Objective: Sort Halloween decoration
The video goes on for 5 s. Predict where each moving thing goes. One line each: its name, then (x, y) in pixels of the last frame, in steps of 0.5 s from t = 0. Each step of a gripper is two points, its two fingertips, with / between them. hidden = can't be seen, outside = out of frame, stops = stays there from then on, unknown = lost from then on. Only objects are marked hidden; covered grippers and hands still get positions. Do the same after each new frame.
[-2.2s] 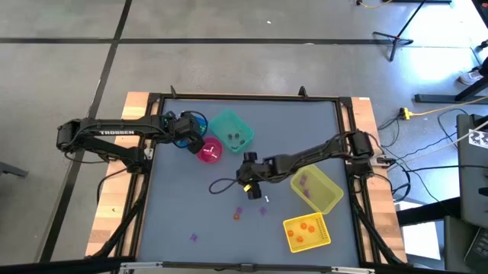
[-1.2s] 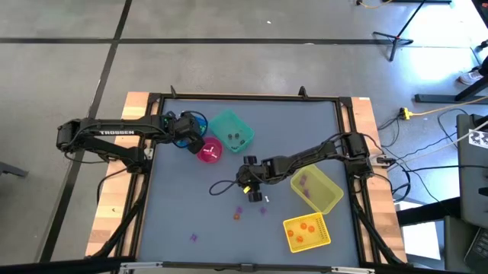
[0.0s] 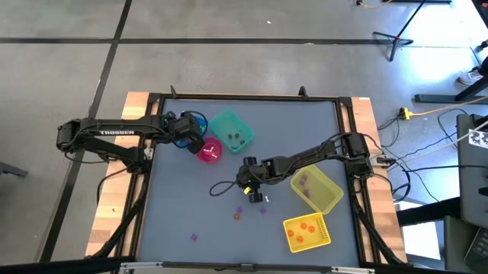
robot's right gripper: (243, 184)/(243, 182) (229, 180)/(228, 179) (214, 160)/(214, 159) (212, 151)/(212, 149) (213, 153)/(213, 152) (213, 156)/(213, 148) (217, 157)/(217, 150) (228, 165)/(227, 157) (258, 181)/(258, 173) (271, 205)/(270, 197) (272, 212)/(266, 206)

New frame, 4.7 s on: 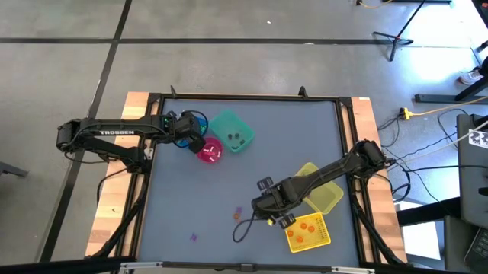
robot's right gripper: (272, 208)/(268, 200) (266, 215)/(261, 208) (265, 214)/(259, 208) (265, 212)/(260, 205) (265, 211)/(260, 205) (264, 211)/(261, 206) (264, 210)/(261, 207) (261, 210)/(259, 206) (261, 209)/(258, 206) (256, 213)/(251, 207) (256, 217)/(251, 209)

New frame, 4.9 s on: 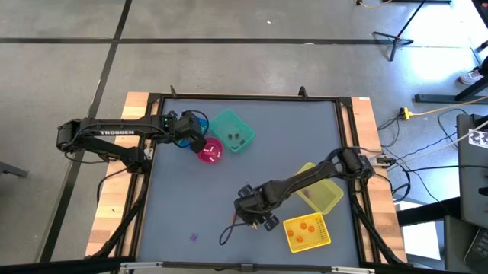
robot's left gripper: (193, 127)/(198, 131) (193, 127)/(198, 131) (193, 127)/(198, 131) (193, 127)/(198, 131) (204, 138)/(207, 143) (225, 166)/(225, 173) (236, 192)/(234, 203) (239, 199)/(235, 210) stops
robot's right gripper: (256, 216)/(250, 208) (256, 218)/(252, 212) (255, 216)/(253, 214) (254, 215)/(254, 215) (257, 210)/(257, 210) (272, 196)/(272, 196) (284, 184)/(284, 184) (287, 182)/(287, 182) (281, 184)/(281, 184) stops

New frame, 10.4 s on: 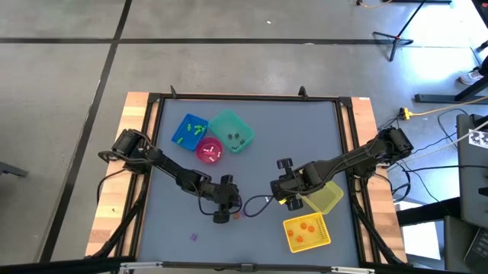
purple toy spider: hidden hidden (250, 199) (263, 183) (276, 182) (288, 184) (300, 186) stops
robot's left gripper: (239, 204)/(239, 207) (240, 205)/(239, 208) (249, 200)/(249, 204) (263, 180)/(263, 183) (295, 176)/(296, 180) (307, 179)/(308, 183) (306, 178)/(307, 184) (306, 174)/(308, 184) (290, 175)/(290, 185) (251, 199)/(249, 209) (238, 215)/(235, 226)
robot's right gripper: (280, 184)/(280, 184) (280, 184)/(280, 184) (285, 182)/(285, 182) (291, 173)/(291, 173) (300, 163)/(300, 162) stops

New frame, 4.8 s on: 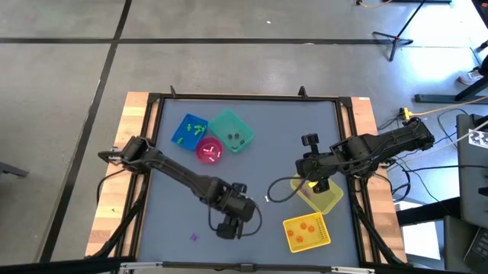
robot's left gripper: (243, 211)/(240, 221) (240, 217)/(238, 227) (238, 215)/(237, 224) (238, 214)/(237, 224) (238, 213)/(238, 223) (238, 214)/(237, 222) (237, 215)/(237, 221) (237, 214)/(237, 219) (247, 208)/(247, 213) (266, 186)/(266, 191) (275, 175)/(276, 180)
robot's right gripper: (299, 164)/(299, 164) (298, 164)/(298, 164) (298, 164)/(298, 164) (297, 164)/(297, 164) (297, 164)/(297, 164) (297, 164)/(297, 164) (297, 164)/(297, 164) (298, 164)/(298, 164) (298, 164)/(298, 164) (311, 160)/(311, 160) (297, 165)/(297, 165)

